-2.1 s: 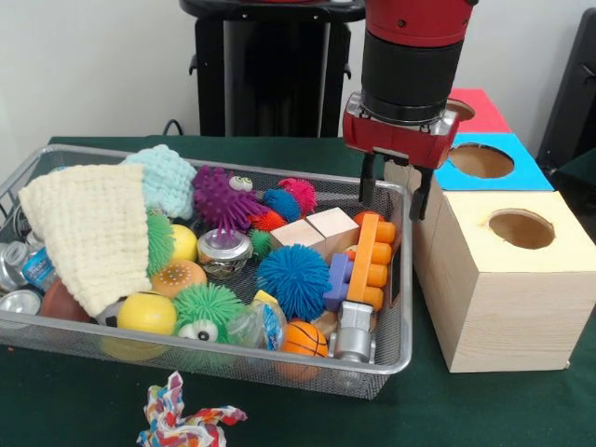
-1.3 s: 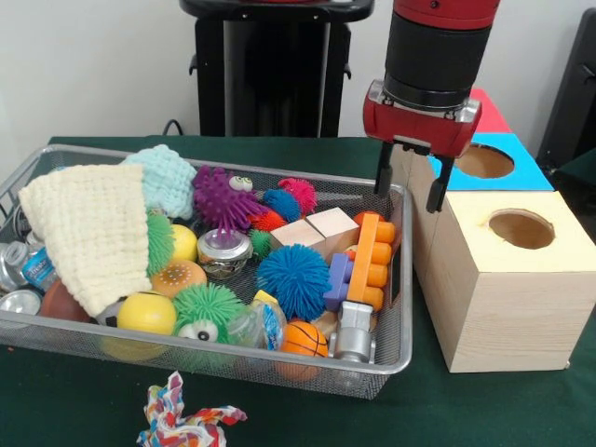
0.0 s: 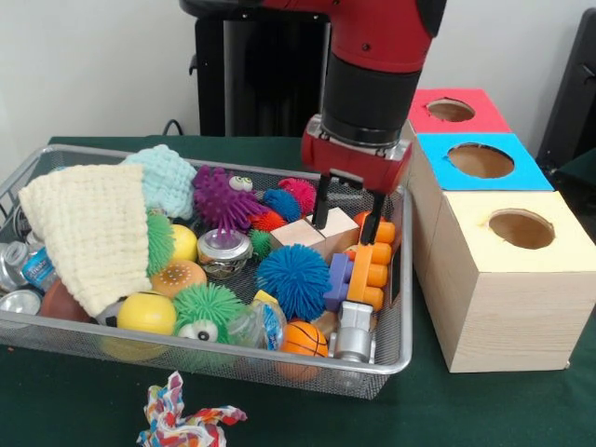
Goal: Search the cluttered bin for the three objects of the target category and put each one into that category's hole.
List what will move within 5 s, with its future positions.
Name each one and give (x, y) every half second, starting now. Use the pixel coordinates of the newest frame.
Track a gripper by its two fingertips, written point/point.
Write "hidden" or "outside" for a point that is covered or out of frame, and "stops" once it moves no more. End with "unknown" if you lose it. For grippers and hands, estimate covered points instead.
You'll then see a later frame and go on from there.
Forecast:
gripper: (360, 238)/(324, 227) (339, 256)/(305, 244) (327, 250)/(295, 238) (319, 250)/(289, 238) (319, 254)/(289, 243) (319, 254)/(289, 243) (319, 252)/(288, 240) (313, 227)/(284, 216) (315, 200)/(287, 189) (321, 190)/(294, 180) (322, 192)/(295, 182)

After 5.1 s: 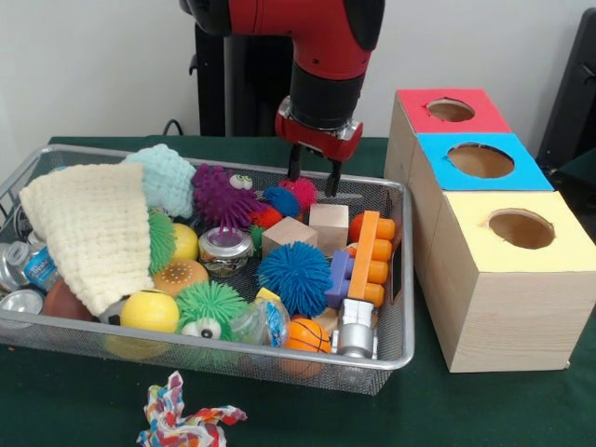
gripper: (322, 193)/(295, 183) (325, 196)/(298, 186) (332, 193)/(305, 182) (335, 176)/(308, 164) (334, 176)/(308, 164) (329, 144)/(303, 130) (322, 143)/(295, 128) (320, 156)/(289, 142) (328, 156)/(292, 143) (368, 204)/(326, 193) (384, 259)/(341, 251)

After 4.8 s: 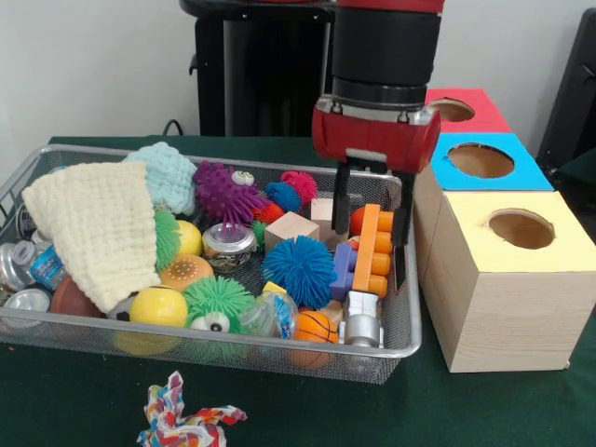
gripper: (385, 243)/(341, 234) (388, 273)/(347, 265) (398, 280)/(359, 272) (377, 286)/(341, 275) (349, 298)/(315, 285) (340, 302)/(307, 289) (338, 297)/(306, 283) (328, 279)/(296, 264) (317, 263)/(287, 246) (320, 250)/(291, 233) (312, 208)/(286, 191)

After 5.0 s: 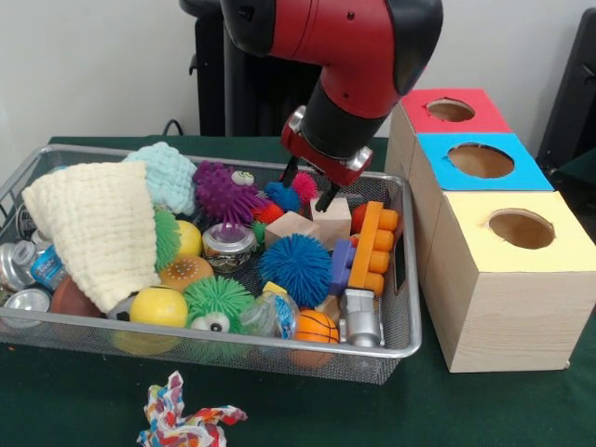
orange and purple toy bricks: (366, 250) (366, 250) (368, 256) (369, 255) (370, 256) (371, 254) (373, 253) (377, 254) (380, 253) stops
gripper: (311, 202)/(285, 185) (321, 219)/(294, 204) (343, 250)/(313, 237) (344, 250)/(314, 237) (346, 253)/(316, 241) (345, 250)/(317, 241) (364, 249)/(336, 242) (379, 260)/(349, 255) (378, 260)/(347, 255) (379, 257)/(348, 252) (371, 259)/(366, 258)

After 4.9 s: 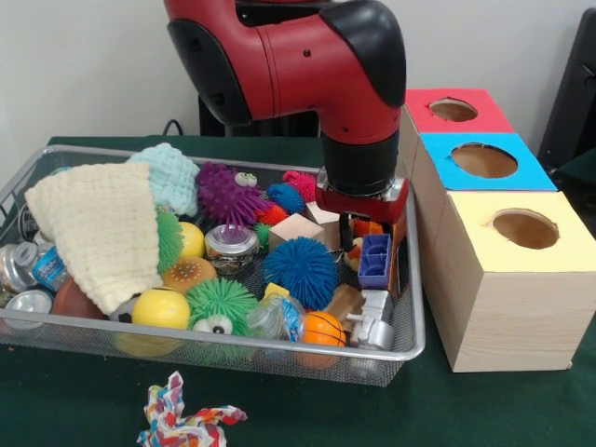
orange and purple toy bricks: (383, 252) (385, 252) (390, 246) (408, 224) (414, 210) (387, 202) (307, 193) (228, 198) (214, 228) (222, 249) (216, 260)
gripper: (379, 258)/(348, 252) (369, 259)/(369, 259) (370, 256)/(370, 256) (393, 229)/(393, 229) (398, 212)/(398, 212) (382, 207)/(382, 207) (318, 198)/(318, 198) (227, 196)/(227, 196) (204, 227)/(204, 227) (217, 253)/(217, 253) (211, 250)/(211, 250)

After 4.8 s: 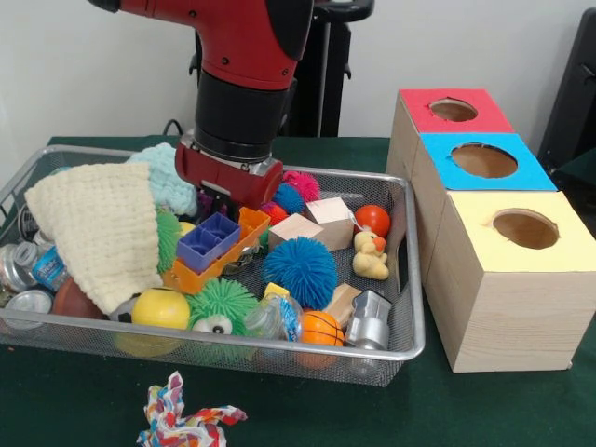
orange and purple toy bricks: (218, 249) (213, 278) (221, 283) stops
gripper: (212, 251)/(212, 251) (207, 249)/(195, 244) (204, 248)/(173, 233) (204, 238)/(173, 223) (240, 221)/(208, 209) (307, 215)/(274, 204) (375, 217)/(341, 208) (390, 232)/(357, 223) (363, 237)/(333, 228) (373, 244)/(343, 234) (374, 248)/(344, 238)

